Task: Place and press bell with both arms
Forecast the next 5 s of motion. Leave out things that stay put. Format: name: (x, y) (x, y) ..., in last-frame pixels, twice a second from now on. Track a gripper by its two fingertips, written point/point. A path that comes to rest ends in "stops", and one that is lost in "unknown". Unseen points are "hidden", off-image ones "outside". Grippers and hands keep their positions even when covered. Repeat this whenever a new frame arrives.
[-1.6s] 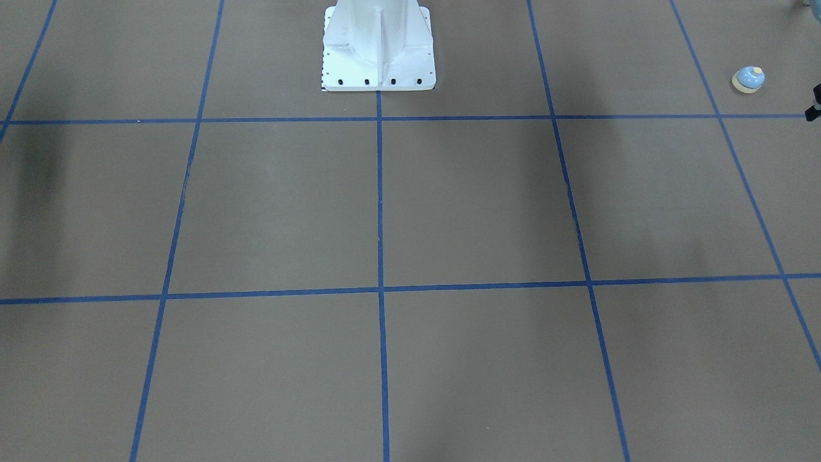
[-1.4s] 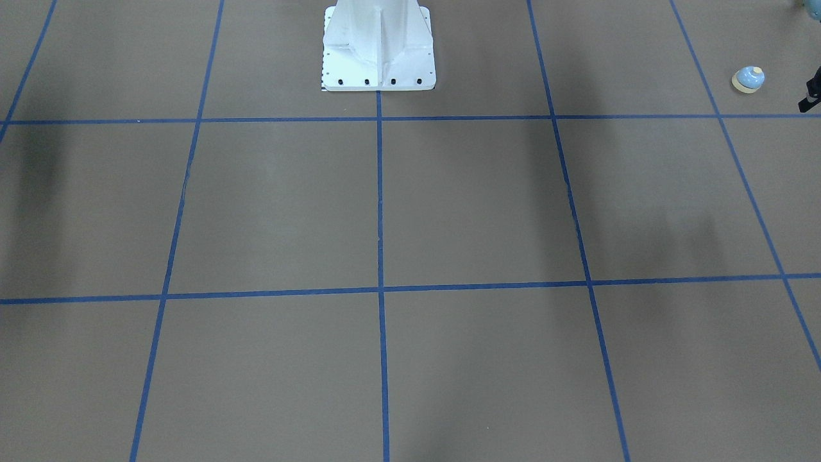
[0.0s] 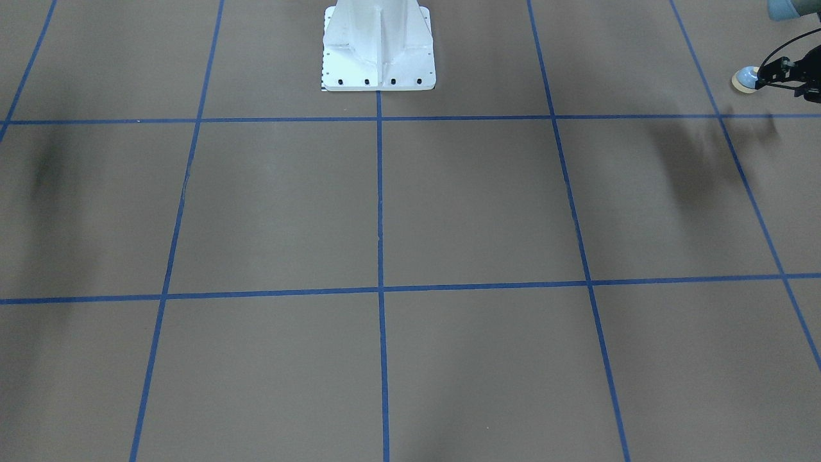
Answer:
small blue bell: (748, 80) (748, 80) (748, 80) (748, 80) (748, 80) (746, 81) (711, 100) (677, 119) hidden hidden hidden
robot's left gripper: (794, 93)/(758, 86) (768, 90)/(734, 84) (769, 81)/(735, 76) (766, 81)/(732, 78) (766, 82)/(732, 79) (762, 82)/(734, 80) (748, 76)/(724, 71) (704, 105)/(677, 100) (595, 147)/(564, 144) (448, 179)/(414, 179) (396, 200)/(364, 201)
robot's right gripper: outside outside outside outside (2, 199)/outside (10, 200)/outside stops

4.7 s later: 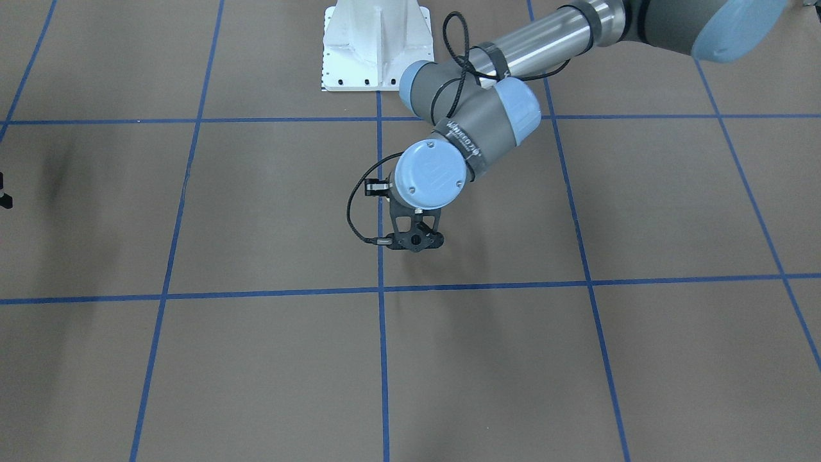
robot's left gripper: (419, 189)/(385, 190) (393, 201)/(361, 201) (391, 203)/(360, 204) (394, 203)/(363, 204) (399, 202)/(358, 203) (407, 206)/(362, 206) (497, 180)/(454, 179) (597, 165)/(554, 158) (626, 157)/(583, 151) stops
robot's right gripper: (12, 203)/outside (12, 204)/outside (13, 204)/outside (14, 204)/outside (18, 207)/outside (66, 222)/(12, 238) (196, 226)/(144, 235) (338, 200)/(304, 201) (365, 198)/(365, 198) (378, 201)/(378, 201) (384, 208)/(384, 208)

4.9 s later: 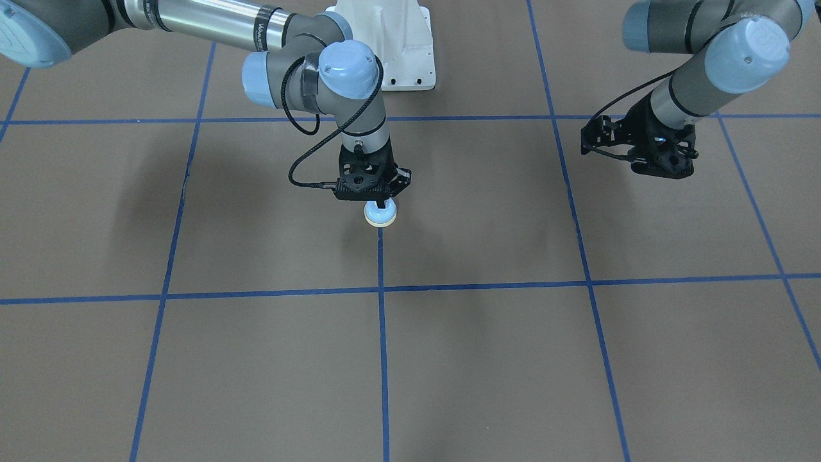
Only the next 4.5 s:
robot's left gripper: (627, 157)/(584, 150) (626, 157)/(583, 150) (628, 156)/(585, 149) (658, 159)/(614, 151) (738, 157)/(691, 148) (818, 149)/(769, 142) outside/(784, 142) outside/(805, 143) outside/(812, 141) outside/(812, 141)
robot's right gripper: (384, 207)/(384, 207) (382, 209)/(382, 209) (341, 206)/(341, 206) (176, 212)/(176, 212) outside outside outside outside stops

